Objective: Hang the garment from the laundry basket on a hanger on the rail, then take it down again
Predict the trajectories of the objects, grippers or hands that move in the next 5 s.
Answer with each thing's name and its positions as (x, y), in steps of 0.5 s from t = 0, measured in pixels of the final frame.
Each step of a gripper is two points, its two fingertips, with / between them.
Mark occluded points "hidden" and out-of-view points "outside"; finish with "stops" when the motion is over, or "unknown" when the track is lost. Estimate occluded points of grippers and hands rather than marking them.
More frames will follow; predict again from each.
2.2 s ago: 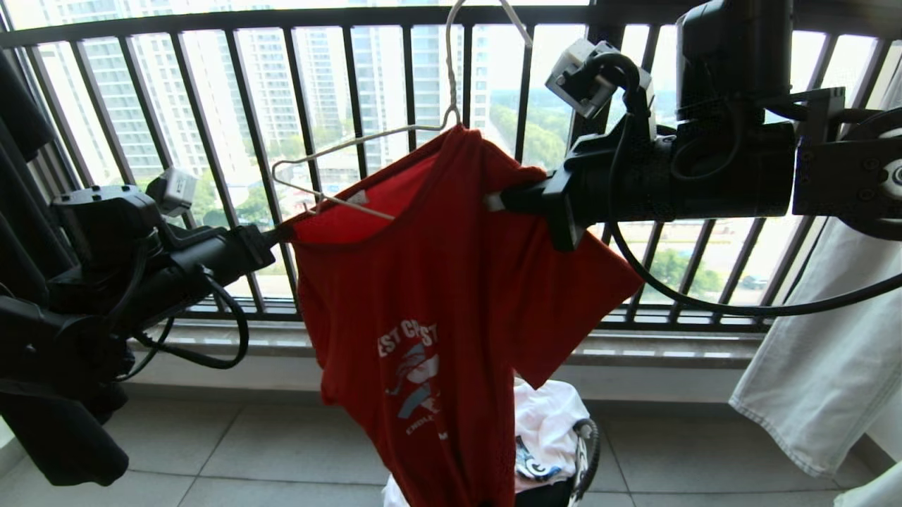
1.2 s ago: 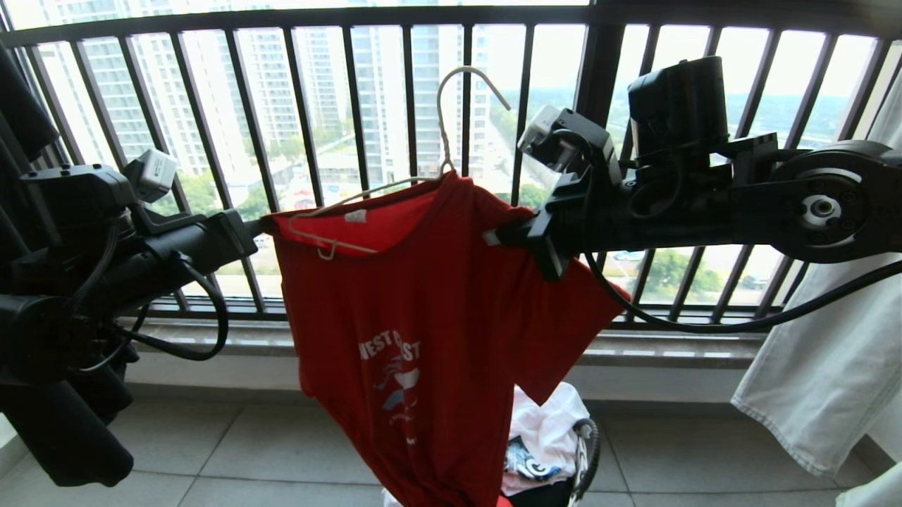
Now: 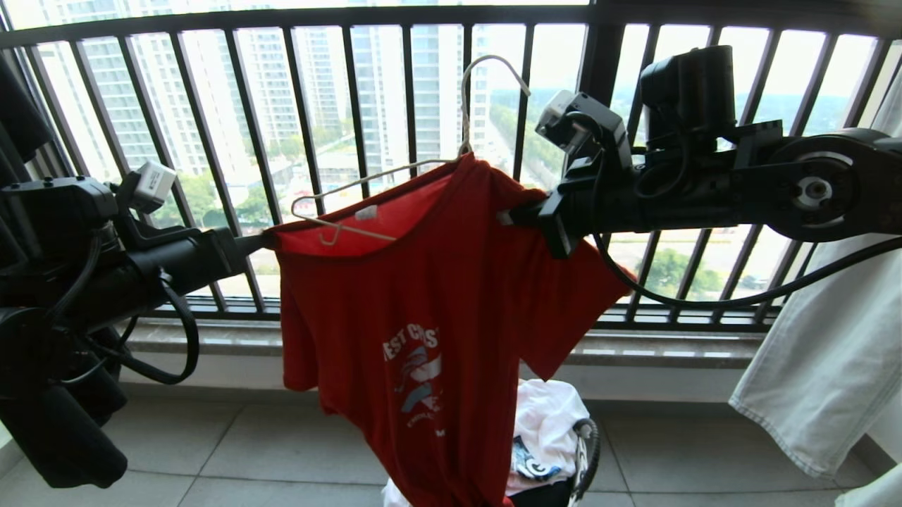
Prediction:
red printed T-shirt: (437, 325) (425, 334) (418, 333) (428, 323) (429, 318) (427, 315) (423, 315) (418, 317) (412, 319) (398, 321) (411, 318)
robot's left gripper: (269, 238)/(270, 237) (250, 225)/(252, 224) (242, 216)/(243, 216) (250, 231)/(252, 230) (256, 241)/(258, 240) (253, 236)/(255, 235) (246, 235)/(248, 234) (241, 225)/(243, 224) (237, 213)/(238, 212) (227, 177)/(228, 176) (275, 155)/(277, 155)
robot's right gripper: (506, 213)/(508, 210) (506, 227)/(508, 223) (505, 225)/(508, 222) (506, 210)/(509, 207) (509, 200)/(511, 197) (509, 186)/(512, 183) (505, 192)/(508, 189) (502, 204)/(504, 201) (503, 210)/(506, 206) (502, 217)/(505, 213) (492, 216)/(495, 213)

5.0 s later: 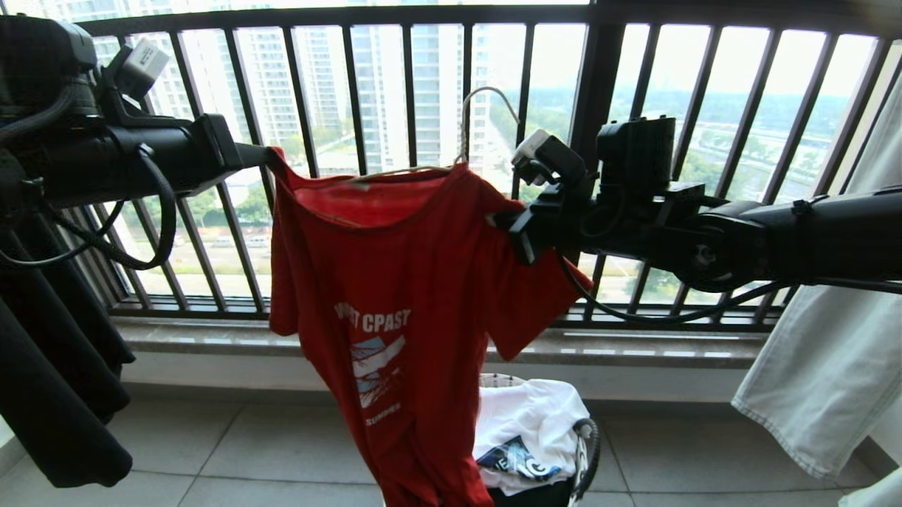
red printed T-shirt: (411, 318) (411, 316) (414, 315) (421, 317) (422, 313) (421, 314) (419, 311) (412, 297) (414, 294) (426, 305) (424, 317)
white wire hanger: (440, 183) (437, 194) (438, 205) (445, 207) (443, 203) (437, 205) (435, 204) (438, 201) (443, 200) (450, 201) (446, 210)
robot's left gripper: (275, 155)/(277, 155) (330, 121)/(331, 120) (318, 142)/(320, 142) (283, 135)/(285, 135) (318, 120)/(320, 120) (342, 125)/(344, 125) (324, 121)/(326, 121) (280, 95)/(283, 95) (290, 107)/(292, 107) (335, 150)/(337, 150) (352, 172)/(354, 171)
robot's right gripper: (492, 216)/(495, 213) (479, 232)/(481, 229) (484, 239)/(487, 237) (496, 249)/(498, 246) (489, 244)/(492, 242) (479, 250)/(482, 248) (480, 247)/(483, 244) (485, 246)/(488, 244) (493, 240)/(496, 238) stops

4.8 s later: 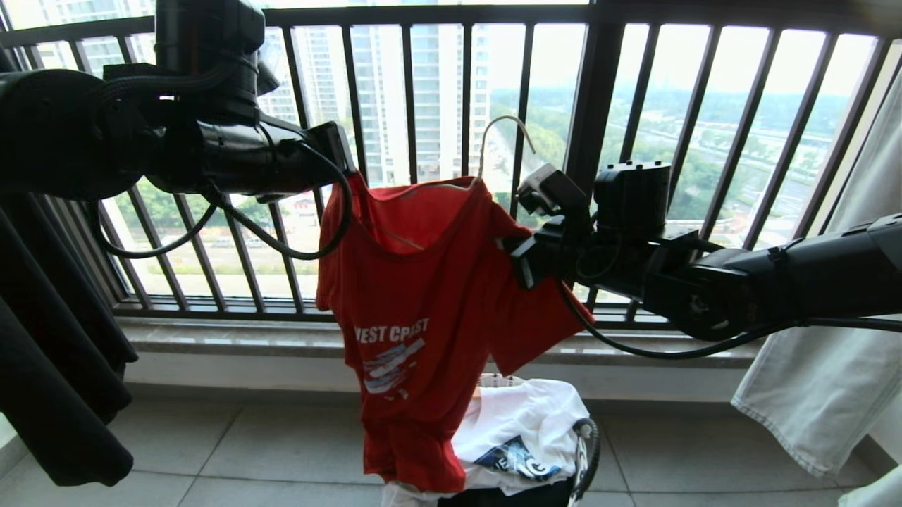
red printed T-shirt: (433, 313) (412, 325) (407, 330) (403, 335) (398, 327) (397, 319) (404, 315) (407, 313) (412, 316) stops
white wire hanger: (455, 200) (431, 225) (415, 239) (398, 253) (396, 244) (397, 233) (402, 225) (404, 224) stops
robot's left gripper: (344, 170)/(346, 169) (374, 162)/(377, 161) (382, 174)/(384, 173) (388, 177)/(390, 176) (345, 165)/(347, 164) (365, 160)/(367, 159) (408, 168)/(410, 168) (421, 174)/(424, 174) (412, 180)/(429, 178) (390, 198)/(438, 196) (375, 178)/(402, 177)
robot's right gripper: (501, 239)/(505, 236) (478, 263)/(481, 260) (461, 280)/(464, 277) (439, 296)/(442, 294) (443, 288)/(446, 286) (433, 285)/(436, 282) (435, 274)/(438, 272) (436, 273)/(439, 271) stops

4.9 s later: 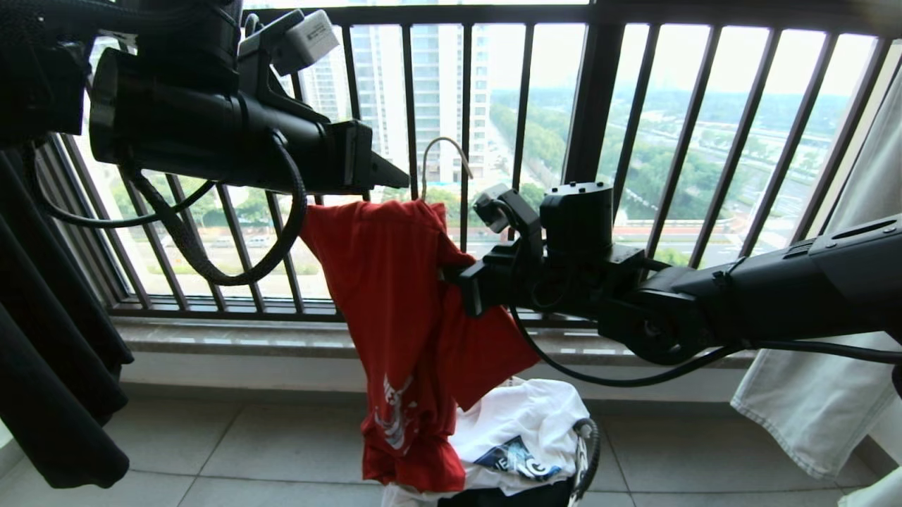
red printed T-shirt: (414, 317) (414, 317) (404, 332) (401, 340) (401, 344) (400, 345) (401, 344) (405, 340) stops
white wire hanger: (410, 221) (410, 221) (394, 242) (391, 253) (393, 257) (393, 258) (395, 256) (399, 250) stops
robot's left gripper: (373, 180)/(407, 178) (351, 176)/(353, 176) (276, 206)/(278, 206) (301, 239)/(301, 240) (317, 244)/(323, 261) (331, 225)/(341, 262) (351, 237)/(361, 280) (371, 247)/(380, 290) (375, 262)/(378, 273) (376, 264)/(377, 269) (374, 261)/(375, 266)
robot's right gripper: (439, 269)/(442, 267) (441, 267)/(444, 266) (434, 289)/(436, 286) (431, 300)/(433, 297) (437, 304)/(439, 301) (437, 305)/(439, 303) (438, 304)/(440, 301) (442, 298)/(444, 295) (443, 296)/(445, 293) (445, 293)/(447, 290) (439, 301)/(453, 280)

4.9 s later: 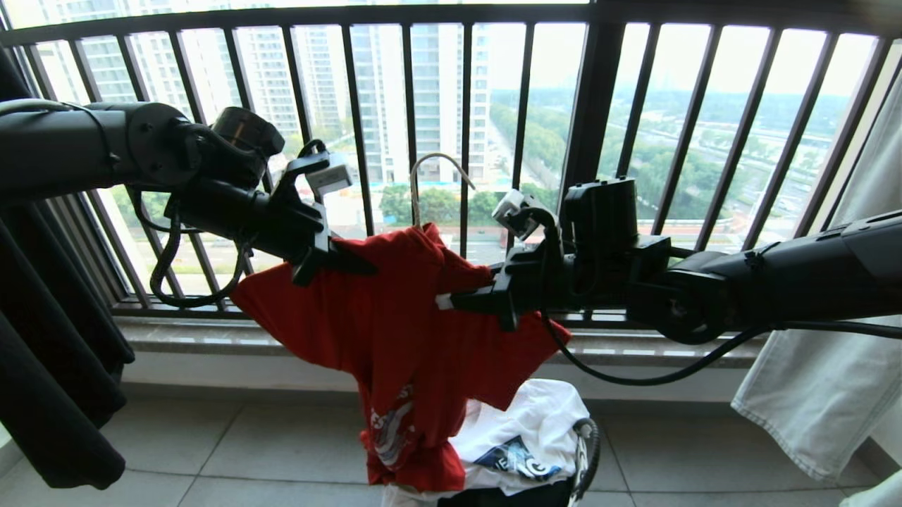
red printed T-shirt: (403, 337) (403, 332) (412, 333) (412, 331) (403, 322) (382, 319) (346, 312) (293, 310) (274, 305) (257, 300) (241, 287)
white wire hanger: (400, 248) (403, 243) (410, 246) (411, 245) (402, 232) (378, 221) (335, 209) (279, 198) (265, 181) (250, 161) (217, 125)
robot's left gripper: (374, 261)/(375, 266) (375, 262)/(375, 266) (382, 269)/(383, 272) (380, 267)/(381, 271) (368, 257)/(368, 260) (352, 252)/(352, 255) (307, 244)/(308, 246) (250, 240)/(250, 241) (242, 230)/(243, 231) (231, 224)/(232, 224) (188, 192)/(188, 192)
robot's right gripper: (439, 300)/(451, 282) (444, 292)/(467, 261) (453, 276)/(483, 245) (457, 269)/(491, 237) (474, 244)/(507, 216) (519, 183)/(521, 182) (614, 214)/(615, 213) (678, 245)/(679, 245) (704, 254)/(706, 254) (710, 277)/(711, 277) (715, 276)/(717, 276)

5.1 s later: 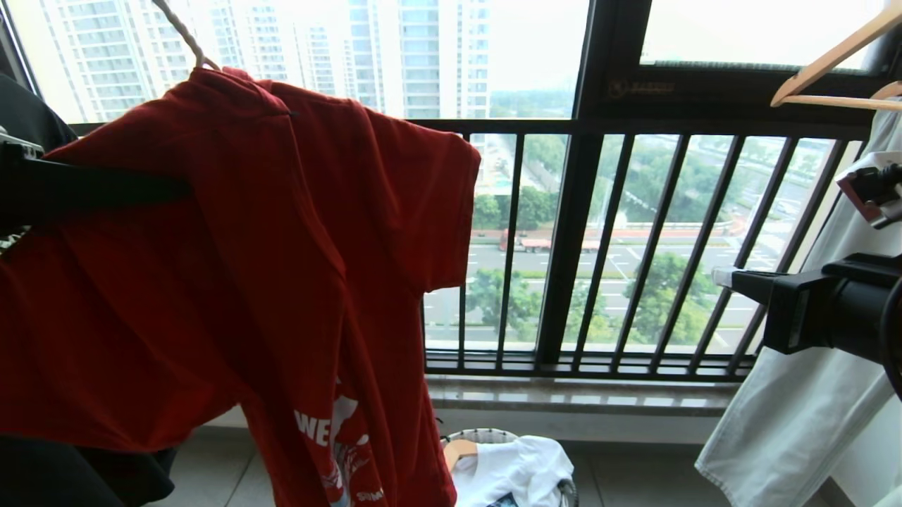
red printed T-shirt: (240, 284) (228, 275) (225, 274) (224, 276) (223, 277) (225, 282) (225, 283) (203, 323) (180, 363) (163, 379) (158, 405)
white wire hanger: (211, 120) (182, 82) (170, 64) (165, 59) (162, 59) (162, 58) (162, 61) (163, 132) (165, 203) (145, 221) (125, 247)
robot's left gripper: (182, 188)/(181, 187) (133, 169)/(131, 168) (106, 165)/(102, 164) (95, 165)/(91, 164) (87, 166)/(82, 165) (84, 166)/(79, 165) (86, 168)/(82, 168) (125, 187)/(124, 187) (148, 254)/(150, 254) (129, 275)/(131, 275) (106, 300)/(109, 301)
robot's right gripper: (717, 276)/(718, 275) (716, 274)/(717, 274) (719, 285)/(721, 284) (735, 292)/(737, 292) (741, 295)/(743, 295) (745, 294)/(747, 294) (750, 296)/(751, 296) (756, 300)/(757, 299) (752, 317)/(753, 316) (709, 292)/(710, 292) (682, 284)/(683, 284)

